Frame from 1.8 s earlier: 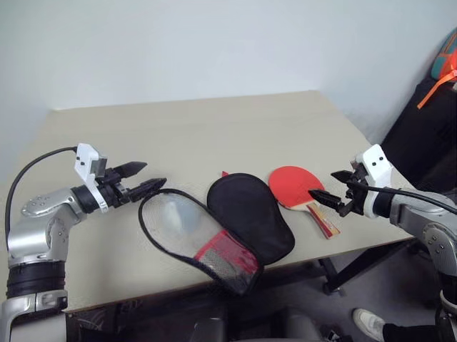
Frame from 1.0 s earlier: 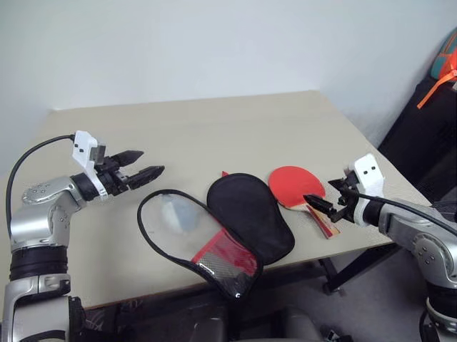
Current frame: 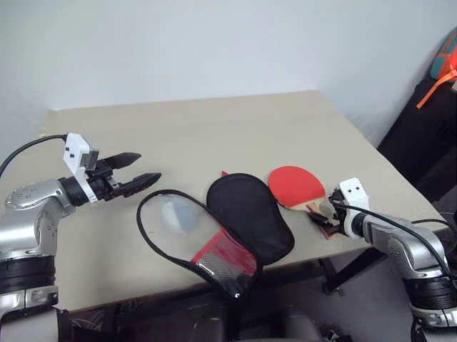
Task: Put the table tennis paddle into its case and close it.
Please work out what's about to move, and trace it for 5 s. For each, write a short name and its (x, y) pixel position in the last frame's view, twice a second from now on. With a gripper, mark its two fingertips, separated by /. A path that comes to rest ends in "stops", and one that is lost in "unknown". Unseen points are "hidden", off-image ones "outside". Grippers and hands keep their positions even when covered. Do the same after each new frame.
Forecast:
red table tennis paddle: (302, 197) (300, 197) (303, 177) (261, 193) (243, 201) (240, 209) (240, 212) (242, 212) (244, 212) (248, 212) (252, 212)
red and black paddle case: (218, 231) (216, 232) (214, 232) (212, 233) (209, 234) (208, 234) (210, 233) (212, 233) (221, 229) (247, 215) (256, 218)
left gripper: (141, 155)/(161, 174) (139, 155)/(159, 174) (139, 155)/(159, 173) (139, 155)/(159, 174) (136, 155)/(156, 174) (139, 153)/(159, 172) (139, 153)/(159, 172) (137, 200)/(146, 209) (165, 227)/(167, 229) (233, 206)/(235, 209) (241, 222)/(253, 229)
right gripper: (327, 200)/(308, 214) (319, 207)/(306, 214) (317, 192)/(308, 197) (283, 209)/(275, 215) (268, 217)/(260, 225) (265, 225)/(258, 233) (264, 217)/(248, 229) (295, 188)/(278, 207) (313, 172)/(296, 195) (316, 177)/(300, 202) (315, 181)/(300, 206)

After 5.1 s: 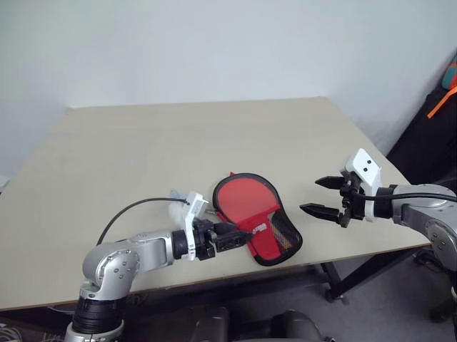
red table tennis paddle: (252, 212) (252, 212) (252, 212) (255, 211) (254, 211) (249, 212) (256, 232) (252, 236) (250, 237) (249, 237) (246, 237)
red and black paddle case: (256, 219) (256, 219) (256, 219) (259, 219) (259, 219) (254, 220) (258, 244) (256, 249) (253, 250) (252, 250) (249, 250)
left gripper: (239, 227)/(254, 235) (250, 236)/(260, 242) (261, 245)/(266, 249) (268, 243)/(272, 246) (264, 242)/(268, 246) (249, 246)/(253, 250) (242, 271)/(245, 276) (240, 274)/(243, 279) (227, 261)/(236, 283) (194, 167)/(209, 184) (183, 176)/(198, 185)
right gripper: (314, 182)/(299, 207) (309, 183)/(294, 207) (304, 184)/(288, 208) (301, 185)/(283, 208) (299, 183)/(281, 206) (297, 182)/(279, 205) (289, 183)/(273, 209) (289, 184)/(273, 210) (289, 185)/(274, 211) (275, 188)/(268, 200) (255, 198)/(252, 204)

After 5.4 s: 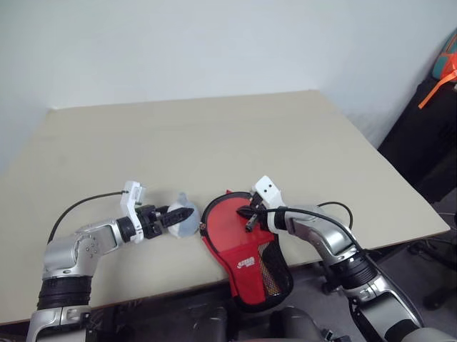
blue and white plush zipper charm: (183, 217) (182, 220) (182, 220) (184, 211) (186, 199) (189, 185) (224, 170) (261, 187) (256, 193) (251, 199) (248, 202)
left gripper: (179, 207)/(194, 209) (179, 211)/(195, 214) (183, 214)/(193, 215) (187, 206)/(194, 206) (191, 195)/(196, 195) (193, 182)/(199, 182) (224, 167)/(228, 169) (258, 187)/(261, 192) (245, 171)/(250, 181) (232, 155)/(239, 170) (224, 166)/(230, 177)
right gripper: (238, 209)/(236, 212) (236, 215)/(234, 217) (235, 216)/(233, 219) (234, 217)/(232, 220) (233, 218)/(231, 221) (233, 218)/(231, 221) (233, 217)/(231, 220) (233, 217)/(231, 220) (241, 222)/(239, 225) (250, 227)/(248, 230) (257, 216)/(252, 226)

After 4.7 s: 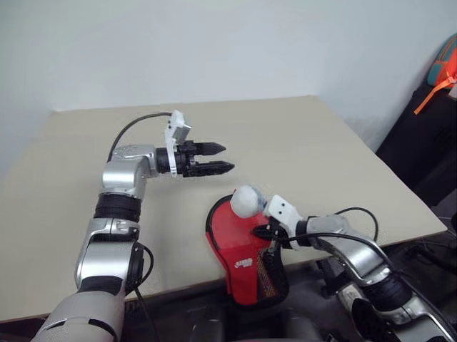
red table tennis paddle: (245, 238) (245, 238) (245, 238) (244, 238) (243, 239) (244, 238) (245, 238) (248, 238) (251, 238) (252, 238) (255, 241)
red and black paddle case: (247, 250) (247, 250) (247, 250) (246, 250) (246, 251) (246, 250) (247, 250) (250, 250) (253, 250) (254, 250) (256, 253)
blue and white plush zipper charm: (248, 202) (248, 202) (248, 202) (247, 200) (246, 199) (259, 191) (271, 182) (286, 198) (301, 217) (308, 236) (315, 264)
left gripper: (226, 148)/(235, 166) (226, 180)/(231, 189) (233, 216)/(235, 219) (234, 218)/(236, 221) (237, 221)/(239, 223) (241, 218)/(243, 220) (245, 215)/(246, 217) (246, 215)/(248, 218) (248, 216)/(251, 218) (250, 216)/(251, 218) (252, 217)/(254, 219)
right gripper: (253, 229)/(251, 232) (256, 208)/(248, 222) (252, 187)/(238, 211) (251, 191)/(241, 204) (251, 194)/(244, 199) (264, 185)/(259, 189) (278, 175)/(273, 179) (294, 190)/(289, 196) (309, 207)/(302, 215) (317, 224)/(310, 234) (326, 252)/(321, 265)

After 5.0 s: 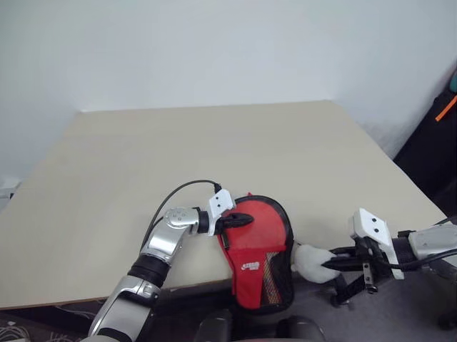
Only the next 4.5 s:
blue and white plush zipper charm: (315, 264) (319, 265) (316, 273) (312, 282) (311, 294) (312, 310) (312, 324) (312, 337) (303, 334) (290, 319)
left gripper: (252, 217)/(254, 219) (253, 217)/(255, 220) (257, 221)/(259, 224) (262, 224)/(263, 227) (264, 227)/(266, 230) (265, 229)/(267, 232) (264, 229)/(266, 232) (264, 228)/(266, 231) (263, 224)/(265, 227) (262, 220)/(264, 229)
right gripper: (326, 252)/(321, 265) (331, 253)/(325, 266) (326, 262)/(321, 275) (322, 272)/(317, 285) (322, 285)/(318, 301) (325, 305)/(321, 320) (324, 325)/(317, 331) (330, 339)/(325, 341) (318, 327)/(323, 341) (323, 284)/(328, 334)

